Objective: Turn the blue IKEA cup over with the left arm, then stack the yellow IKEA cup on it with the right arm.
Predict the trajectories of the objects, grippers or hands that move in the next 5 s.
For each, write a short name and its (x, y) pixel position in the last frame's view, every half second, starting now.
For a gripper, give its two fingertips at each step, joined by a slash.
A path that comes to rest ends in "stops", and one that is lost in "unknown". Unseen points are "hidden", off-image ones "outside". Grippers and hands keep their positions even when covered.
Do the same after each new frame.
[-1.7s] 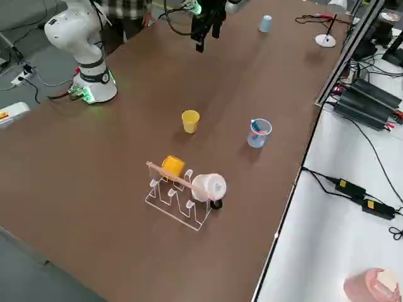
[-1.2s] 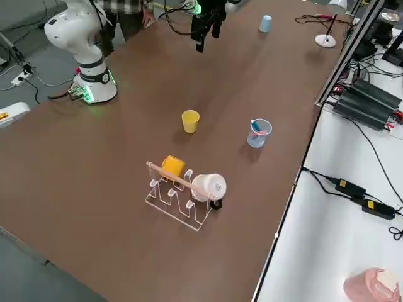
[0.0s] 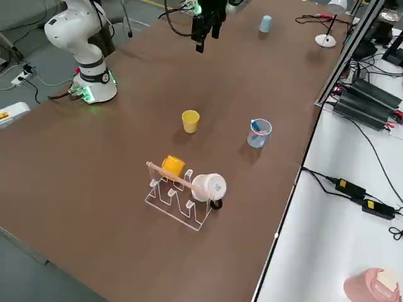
light blue plastic cup: (265, 24) (265, 24) (265, 24) (265, 24) (265, 24) (265, 24) (265, 24) (268, 22) (275, 16) (282, 10) (281, 7)
yellow plastic cup: (190, 121) (190, 121) (190, 121) (190, 121) (190, 121) (190, 121) (191, 121) (191, 122) (191, 123) (192, 124) (197, 116)
left gripper: (200, 52)/(215, 38) (196, 65)/(210, 51) (192, 78)/(206, 63) (188, 91)/(202, 77) (187, 107)/(199, 94) (185, 123)/(196, 111) (183, 126)/(193, 115) (182, 128)/(191, 119) (184, 129)/(190, 121) (186, 129)/(190, 124) (192, 120)/(195, 117)
right gripper: outside outside outside (273, 8)/(285, 15) (267, 15)/(279, 21) (260, 21)/(272, 27) (260, 23)/(272, 28) (262, 22)/(274, 27) (269, 16)/(281, 21) (276, 10)/(287, 15) (276, 6)/(287, 12)

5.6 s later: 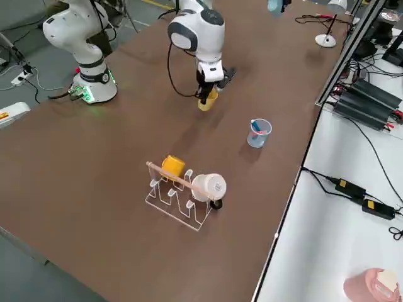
light blue plastic cup: (275, 5) (254, 22) (239, 38) (235, 49) (230, 55) (227, 59) hidden hidden hidden hidden (225, 62)
yellow plastic cup: (208, 99) (211, 96) (214, 94) (216, 93) (215, 94) (215, 94) (216, 92) (217, 90) (221, 81) (226, 68) (231, 54)
left gripper: (203, 103)/(206, 100) (206, 101)/(209, 98) (209, 99)/(212, 96) (211, 98)/(214, 95) (210, 99)/(213, 96) (210, 99)/(213, 96) (212, 97)/(214, 94) (213, 95)/(215, 91) (216, 85)/(219, 82) (221, 71)/(223, 68) (226, 57)/(228, 55)
right gripper: (270, 3)/(282, 11) (249, 18)/(262, 25) (235, 33)/(247, 40) (230, 44)/(242, 52) (226, 51)/(237, 58) (224, 51)/(235, 59) (227, 41)/(239, 49) (230, 31)/(242, 40) outside outside outside

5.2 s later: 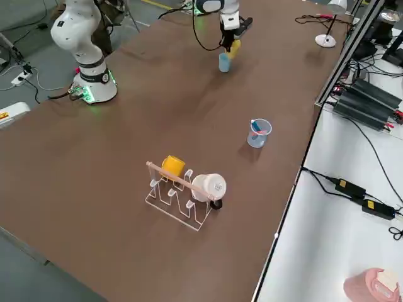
yellow plastic cup: (233, 49) (230, 48) (227, 48) (226, 53) (225, 59) hidden hidden hidden (225, 59) stops
left gripper: (228, 52)/(230, 49) (225, 51)/(227, 49) (223, 51)/(225, 48) (223, 52)/(226, 49) (222, 53)/(227, 49) (221, 74)/(228, 66) (220, 94)/(229, 82) (215, 98)/(227, 84) (206, 80)/(222, 65) (201, 68)/(219, 54) (199, 62)/(219, 49)

